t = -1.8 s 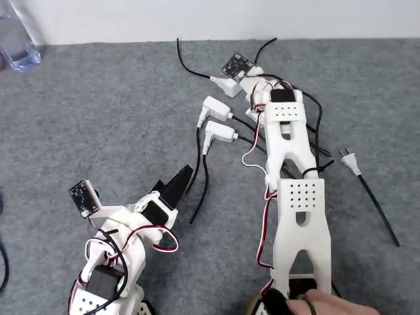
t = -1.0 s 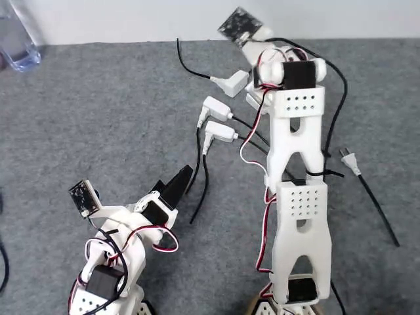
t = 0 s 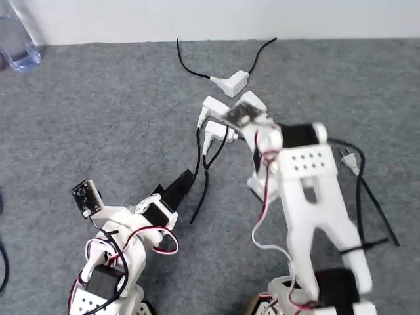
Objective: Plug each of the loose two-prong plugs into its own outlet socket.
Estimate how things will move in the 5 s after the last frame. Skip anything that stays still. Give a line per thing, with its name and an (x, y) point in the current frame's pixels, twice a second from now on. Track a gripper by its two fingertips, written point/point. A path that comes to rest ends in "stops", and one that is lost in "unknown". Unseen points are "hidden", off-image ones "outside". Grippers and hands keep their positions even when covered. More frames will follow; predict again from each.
left gripper: (190, 170)/(185, 172) (193, 186)/(188, 186) (151, 186)/(146, 187) (85, 199)/(79, 201) (47, 213)/(42, 215) outside outside outside outside (15, 195)/(0, 178) (13, 198)/(0, 181)
right gripper: (266, 180)/(283, 167) (268, 211)/(289, 198) (272, 212)/(297, 200) (278, 209)/(306, 197) (278, 204)/(307, 192) stops

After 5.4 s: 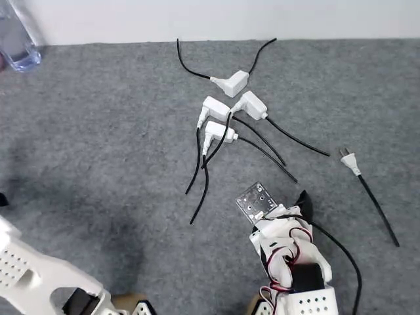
white outlet socket with black cord: hidden hidden hidden hidden hidden hidden hidden hidden hidden (91, 131) (133, 138)
left gripper: (8, 202)/(0, 186) outside outside outside outside outside outside outside outside (64, 146)/(59, 134) (150, 144)/(142, 131)
right gripper: (277, 203)/(304, 190) (277, 203)/(304, 190) (277, 203)/(304, 190) (277, 203)/(304, 190) (277, 203)/(304, 190) (277, 203)/(304, 190) (277, 203)/(304, 190) (277, 203)/(304, 190) (280, 201)/(310, 189) (291, 195)/(331, 183) (302, 192)/(350, 183)

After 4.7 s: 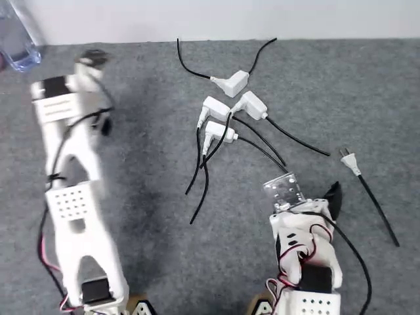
white outlet socket with black cord: (91, 131) (162, 143) (193, 176) (220, 204) (223, 217) (220, 222) (218, 219) (217, 216) (216, 217) (217, 220) (217, 224)
left gripper: (105, 135)/(98, 122) (180, 151)/(171, 137) (211, 187)/(207, 171) (236, 219)/(237, 200) (234, 228)/(239, 210) (229, 236)/(234, 217) (224, 233)/(227, 213) (219, 230)/(220, 209) (220, 230)/(221, 210) (225, 233)/(226, 214) (226, 236)/(229, 216)
right gripper: (295, 193)/(338, 181) (307, 191)/(358, 184) (313, 191)/(366, 188) (318, 191)/(367, 190) (318, 191)/(347, 186) (318, 191)/(351, 186) stops

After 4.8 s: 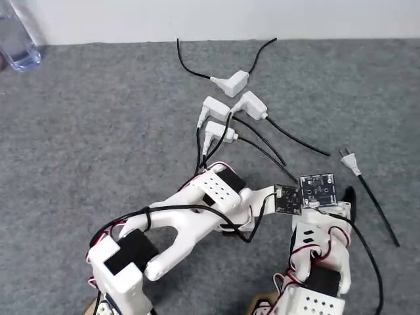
left gripper: (228, 235)/(230, 216) (224, 239)/(229, 215) (247, 220)/(249, 197) (278, 197)/(274, 173) (251, 181)/(240, 164) (188, 176)/(169, 168) (136, 189)/(113, 187) (132, 207)/(110, 203) (136, 213)/(115, 208) stops
right gripper: (318, 191)/(350, 186) (318, 191)/(350, 186) (318, 191)/(351, 186) (319, 191)/(352, 186) (319, 191)/(352, 186) (321, 190)/(356, 186) (334, 188)/(371, 186) (346, 185)/(388, 184) (352, 180)/(389, 178) (353, 174)/(381, 169) (352, 168)/(372, 161)

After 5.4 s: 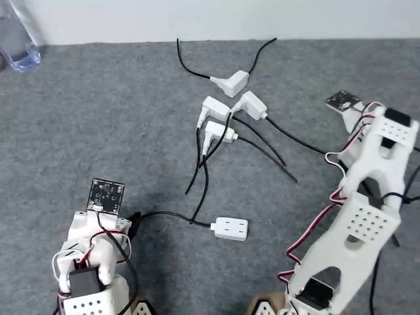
white two-prong plug with black cord: (364, 185) (364, 185) (364, 185) (364, 185) (364, 184) (363, 184) (348, 186) (329, 189) hidden hidden hidden
left gripper: (140, 212)/(118, 207) (140, 212)/(118, 207) (140, 212)/(118, 207) (140, 212)/(118, 207) (140, 212)/(118, 207) (140, 212)/(118, 207) (151, 190)/(129, 186) (166, 163)/(142, 161) (199, 183)/(170, 174) (219, 200)/(188, 185) (222, 205)/(193, 188)
right gripper: (343, 167)/(362, 157) (343, 168)/(362, 159) (342, 168)/(361, 159) (341, 168)/(359, 159) (342, 167)/(356, 159) (342, 166)/(355, 159) (323, 170)/(335, 162) (299, 175)/(311, 165) (271, 208)/(280, 196) (253, 227)/(259, 213) (243, 230)/(249, 216)

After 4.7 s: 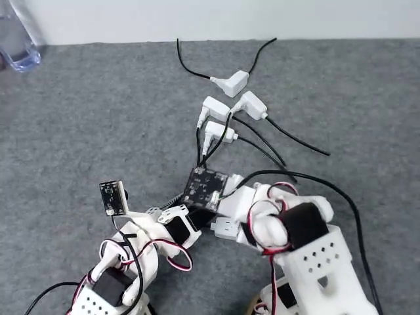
white two-prong plug with black cord: hidden hidden hidden hidden hidden hidden hidden (279, 230) (279, 230) (279, 230) (275, 217)
left gripper: (222, 205)/(193, 188) (222, 205)/(193, 188) (214, 196)/(185, 183) (226, 205)/(197, 193) (231, 207)/(201, 196) (232, 208)/(202, 196) (232, 206)/(201, 194) (232, 203)/(199, 191) (232, 202)/(198, 189) (233, 201)/(198, 189) (235, 203)/(199, 193)
right gripper: (248, 230)/(253, 215) (240, 230)/(245, 216) (238, 228)/(243, 214) (236, 222)/(241, 208) (236, 220)/(242, 207) (237, 221)/(242, 207) (238, 221)/(243, 207) stops

